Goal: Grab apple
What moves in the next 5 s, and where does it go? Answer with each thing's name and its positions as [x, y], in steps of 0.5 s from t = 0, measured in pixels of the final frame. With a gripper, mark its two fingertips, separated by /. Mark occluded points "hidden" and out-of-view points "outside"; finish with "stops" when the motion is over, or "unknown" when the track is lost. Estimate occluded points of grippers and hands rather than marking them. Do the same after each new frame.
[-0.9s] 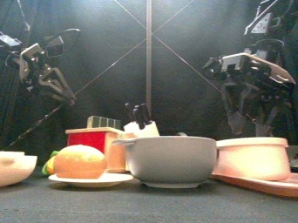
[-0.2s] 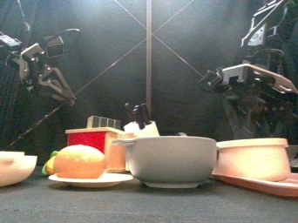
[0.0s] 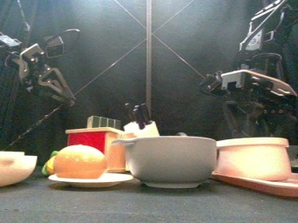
pink pot with gray handle: [253, 159] [257, 159] [257, 159] [257, 159] [257, 159] [258, 159] [263, 159] [266, 159] [266, 159] [266, 159] [271, 159]
right gripper: [242, 152]/[256, 157] [244, 155]/[249, 159] [242, 146]/[247, 148] [248, 145]/[259, 147] [254, 144]/[270, 146] [257, 152]/[273, 154] [257, 157]/[271, 159] [255, 154]/[269, 156] [249, 144]/[259, 147] [252, 141]/[264, 144] [261, 146]/[274, 149]

